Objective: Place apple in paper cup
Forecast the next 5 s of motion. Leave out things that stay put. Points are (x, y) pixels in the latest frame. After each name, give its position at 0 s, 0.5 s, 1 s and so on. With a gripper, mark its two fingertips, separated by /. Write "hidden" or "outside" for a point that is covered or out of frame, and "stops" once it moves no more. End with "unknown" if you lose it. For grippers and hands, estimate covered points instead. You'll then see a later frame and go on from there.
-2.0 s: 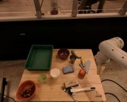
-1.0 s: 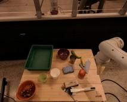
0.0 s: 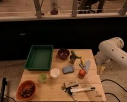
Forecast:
robot's right gripper: (99, 74)/(95, 59) (99, 74)/(95, 59) (99, 74)/(95, 59) (99, 74)/(95, 59) (99, 74)/(95, 59) (99, 74)/(95, 59) (99, 74)/(95, 59) (99, 74)/(95, 59) (99, 74)/(95, 59) (95, 75)/(91, 61) (93, 75)/(88, 62)

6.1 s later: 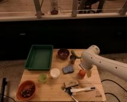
robot's right gripper: (89, 77)/(82, 65) (89, 77)/(82, 65) (89, 78)/(82, 66) (90, 77)/(82, 66) (90, 77)/(82, 67) (90, 77)/(82, 67) (91, 77)/(83, 67) (90, 77)/(82, 67) (90, 78)/(81, 68) (86, 78)/(80, 72) (83, 76)/(82, 75)

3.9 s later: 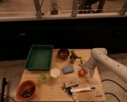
red apple: (82, 73) (82, 73) (82, 74) (82, 74) (82, 74) (82, 74) (82, 73) (83, 70) (83, 70) (83, 80) (82, 83)
robot's right gripper: (90, 78)/(81, 68) (88, 79)/(80, 71) (83, 76)/(82, 75) (82, 75)/(82, 75) (82, 75)/(82, 75) (82, 76)/(82, 75) (84, 77)/(80, 74) (88, 74)/(78, 66) (88, 72)/(78, 64) (88, 72)/(77, 64) (89, 73)/(78, 65)

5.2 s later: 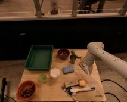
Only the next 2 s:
red apple: (82, 83) (81, 79) (81, 76) stops
robot's right gripper: (89, 74)/(78, 66) (91, 78)/(79, 69) (90, 82)/(78, 73) (88, 84)/(76, 75) (85, 82)/(78, 77)

